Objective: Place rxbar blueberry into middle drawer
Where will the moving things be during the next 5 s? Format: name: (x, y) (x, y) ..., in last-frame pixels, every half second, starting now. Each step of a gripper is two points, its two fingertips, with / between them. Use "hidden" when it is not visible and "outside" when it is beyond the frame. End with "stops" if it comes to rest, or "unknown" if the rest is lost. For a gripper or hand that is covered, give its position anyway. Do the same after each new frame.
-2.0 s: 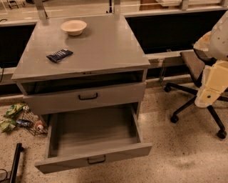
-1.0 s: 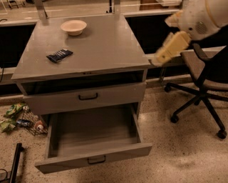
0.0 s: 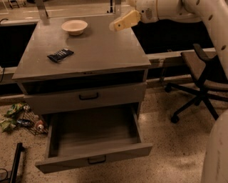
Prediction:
dark blue rxbar blueberry snack bar: (60, 55) (60, 55) (60, 55) (60, 55) (60, 55) (60, 55) (60, 55) (60, 55) (59, 54) (50, 57) (51, 59)
robot gripper with yellow fingers: (111, 28)/(116, 21) (97, 39)/(103, 33) (82, 47)/(87, 40) (71, 52)/(76, 45) (66, 55)/(71, 47) (61, 58)/(66, 49) (56, 61)/(62, 51) (55, 62)/(61, 51) (56, 59)/(62, 50) (58, 56)/(59, 52) (61, 54)/(61, 51)

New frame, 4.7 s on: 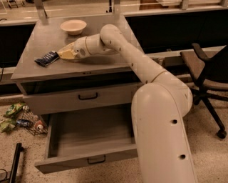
dark blue rxbar blueberry snack bar: (47, 59) (53, 60) (58, 61) (66, 71) (73, 80) (73, 87) (71, 96) (70, 109) (68, 127) (68, 137) (67, 148)
robot gripper with yellow fingers: (59, 55)/(58, 52) (63, 53)/(62, 51) (67, 52)/(66, 49) (71, 60)/(70, 58) (74, 69)/(74, 66) (74, 76)/(73, 73) (73, 84)/(72, 81) (71, 98)/(70, 95) (68, 117)/(68, 114) (68, 129)/(68, 126) (66, 140)/(66, 137)

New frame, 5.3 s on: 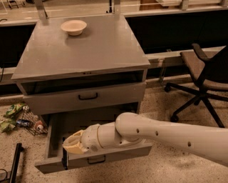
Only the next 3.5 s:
dark blue rxbar blueberry snack bar: (65, 154) (81, 152) (89, 152) (93, 154) (95, 152) (95, 141) (95, 133) (95, 132)
robot gripper with yellow fingers: (64, 147)/(63, 144) (82, 144)/(82, 142) (91, 144)/(91, 141) (96, 144)/(96, 141) (98, 141)/(98, 138) (97, 133)/(97, 130) (97, 126)/(97, 124) (95, 126)/(95, 124)

